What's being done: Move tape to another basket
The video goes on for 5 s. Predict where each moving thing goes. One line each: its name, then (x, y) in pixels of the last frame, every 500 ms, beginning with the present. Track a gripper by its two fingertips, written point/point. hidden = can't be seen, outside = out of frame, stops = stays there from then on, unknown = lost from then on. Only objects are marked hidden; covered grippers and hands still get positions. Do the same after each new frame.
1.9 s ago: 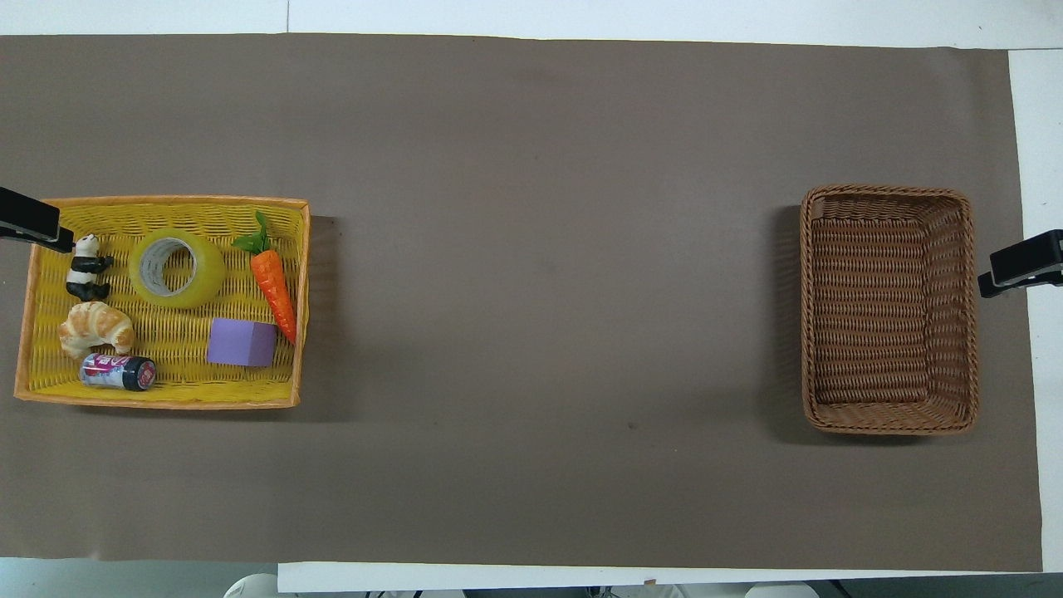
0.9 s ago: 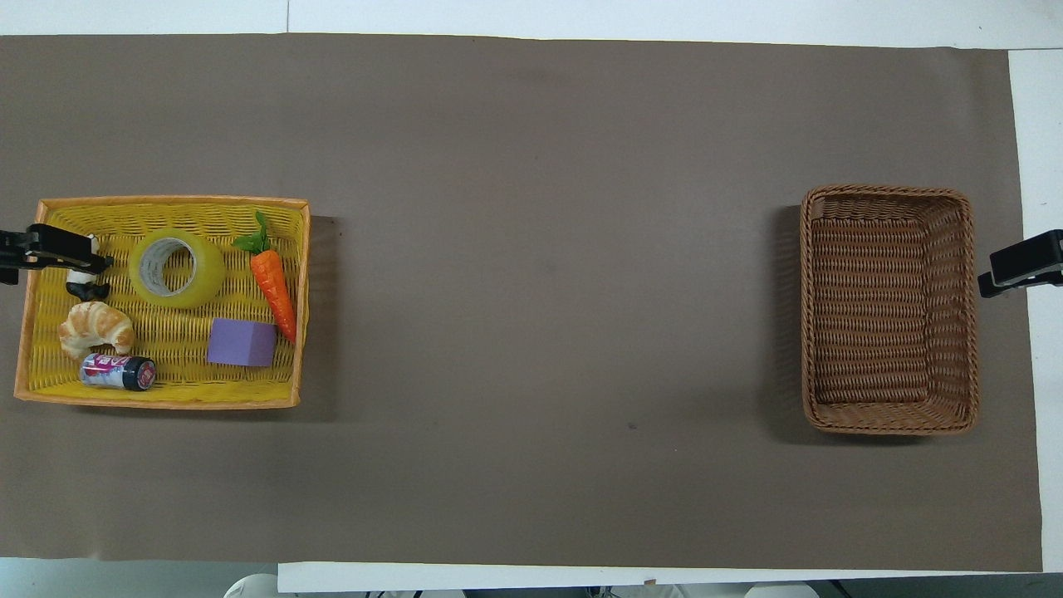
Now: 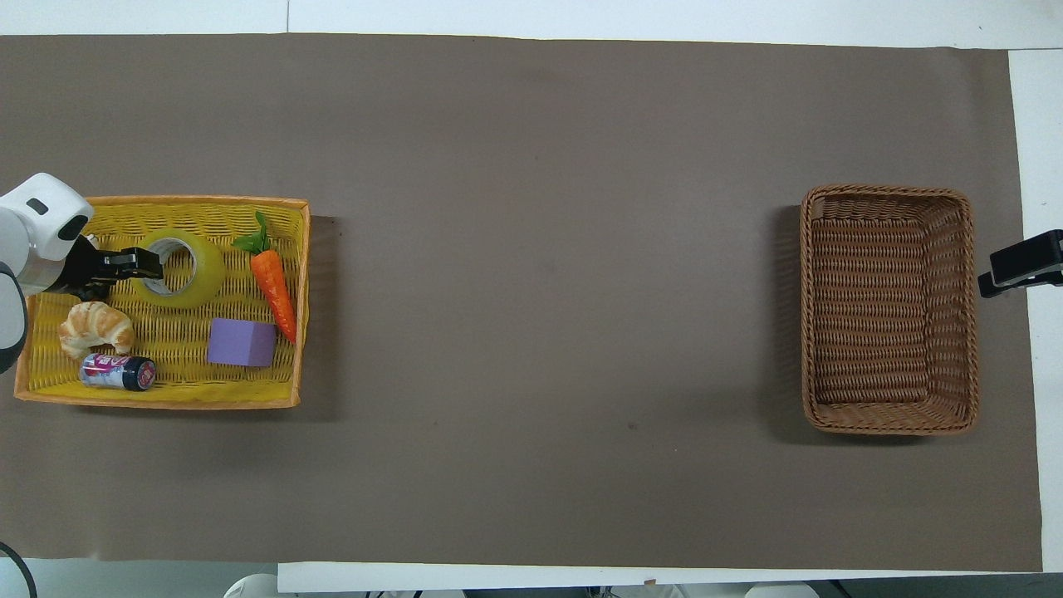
yellow tape roll: (176, 269) (176, 269) (184, 277) (184, 277) (181, 277) (160, 248) (324, 182) (456, 226) (511, 248) (504, 248) (497, 245)
robot's left gripper: (152, 271)/(108, 278) (164, 274)/(125, 280) (162, 282)/(145, 284) (161, 282)/(146, 284) (163, 286)/(145, 289) (117, 255)/(102, 258) (325, 203)/(310, 208) (497, 256)/(481, 261) (478, 261)/(462, 265) (474, 261)/(458, 265) (468, 259)/(452, 263)
robot's right gripper: outside/(987, 287) outside/(987, 287) outside/(987, 287) outside/(987, 287) outside/(987, 287) outside/(987, 287) outside/(988, 287) (971, 262)/(910, 254) (749, 223)/(733, 190) (598, 210)/(579, 171) (557, 234)/(529, 202)

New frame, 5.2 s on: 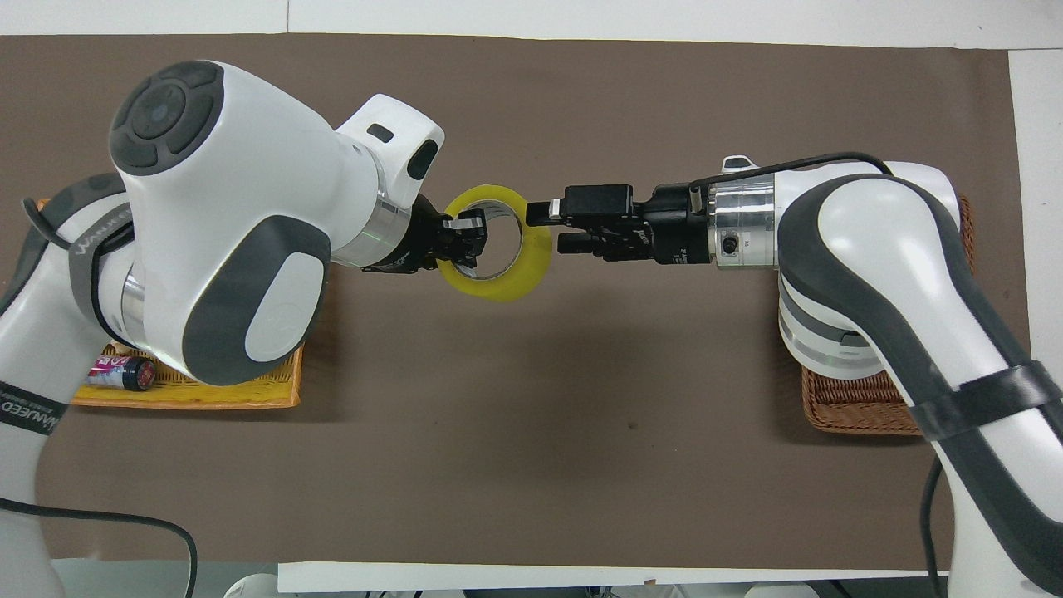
yellow tape roll: (493, 243) (492, 245) (491, 248) (493, 248) (630, 235) (800, 257) (874, 302) (879, 314) (875, 317) (883, 313) (895, 306)
robot's left gripper: (465, 257)/(448, 262) (463, 261)/(446, 266) (461, 263)/(445, 268) (462, 254)/(417, 267) (232, 212)/(151, 235) outside (18, 206)/outside (34, 218)/outside (38, 218)/outside (52, 221)/outside (80, 236)/outside
robot's right gripper: (556, 243)/(527, 216) (543, 254)/(512, 230) (526, 248)/(508, 235) (526, 249)/(508, 237) (641, 226)/(629, 213) (885, 263)/(884, 259) (894, 292)/(892, 292) (903, 302)/(899, 304) (899, 305)/(893, 307) (909, 301)/(898, 306) (938, 283)/(919, 298)

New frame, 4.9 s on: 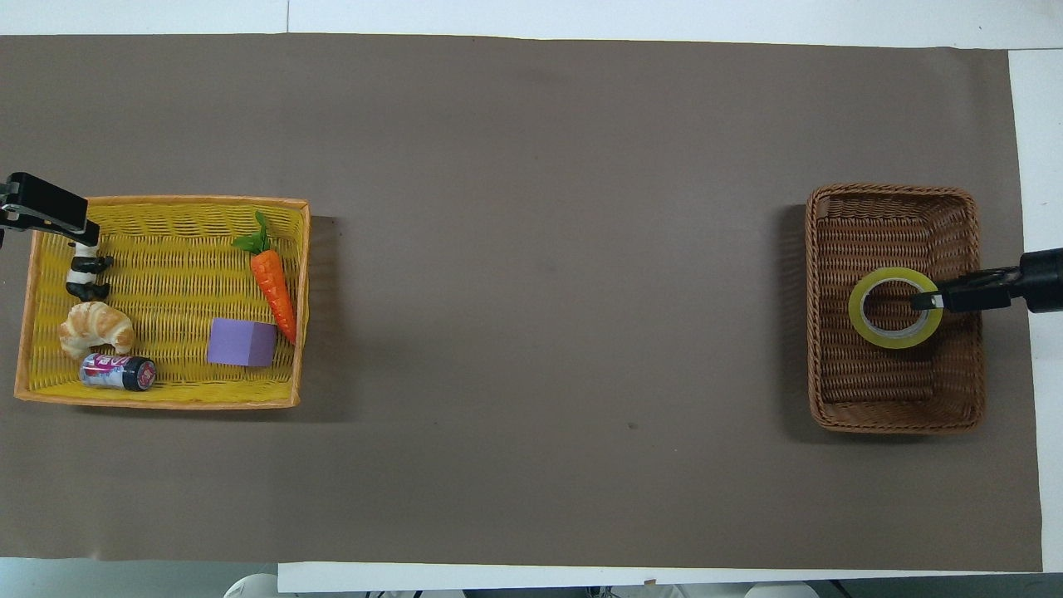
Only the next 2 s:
robot's right gripper: (925, 291)/(910, 303) (974, 245)/(940, 274) (1033, 241)/(966, 260) outside/(977, 259) outside/(980, 258)

